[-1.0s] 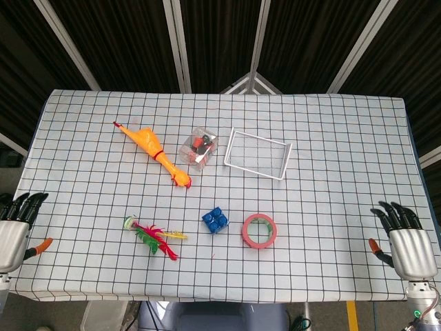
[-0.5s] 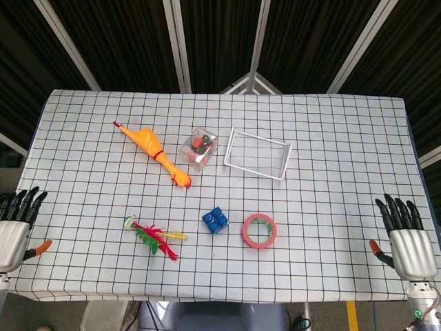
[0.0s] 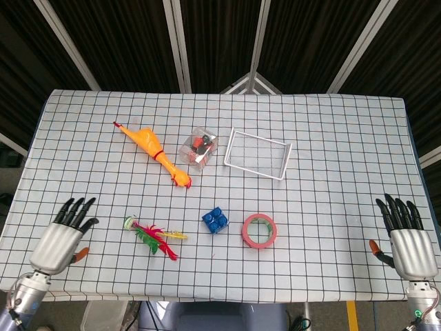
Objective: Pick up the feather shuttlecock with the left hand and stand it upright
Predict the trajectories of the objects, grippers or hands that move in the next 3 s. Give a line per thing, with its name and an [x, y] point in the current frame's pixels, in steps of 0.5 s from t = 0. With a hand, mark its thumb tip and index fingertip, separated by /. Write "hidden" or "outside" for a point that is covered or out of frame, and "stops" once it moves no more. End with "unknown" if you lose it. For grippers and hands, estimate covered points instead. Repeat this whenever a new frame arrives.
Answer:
feather shuttlecock: [152, 236] [152, 236] [152, 236] [150, 240] [147, 220] [141, 215] [133, 215]
left robot hand: [88, 249]/[98, 221] [139, 250]/[145, 234] [149, 251]/[156, 237] [148, 252]/[155, 237] [139, 226]/[142, 217] [137, 223]/[139, 211] [118, 232]/[121, 193]

